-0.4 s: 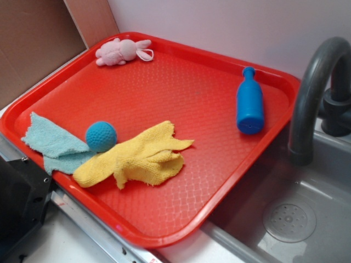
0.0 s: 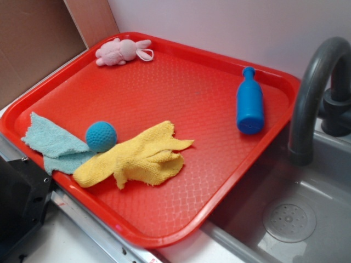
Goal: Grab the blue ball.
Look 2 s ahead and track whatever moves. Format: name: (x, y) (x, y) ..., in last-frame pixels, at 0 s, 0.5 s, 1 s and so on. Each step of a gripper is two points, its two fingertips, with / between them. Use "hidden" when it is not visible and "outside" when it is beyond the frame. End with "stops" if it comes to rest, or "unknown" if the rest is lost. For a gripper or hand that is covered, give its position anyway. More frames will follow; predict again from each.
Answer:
robot's right gripper: outside (29, 54)/(63, 64) (78, 102)/(112, 117) (86, 132)/(117, 146) (95, 137)/(117, 148)

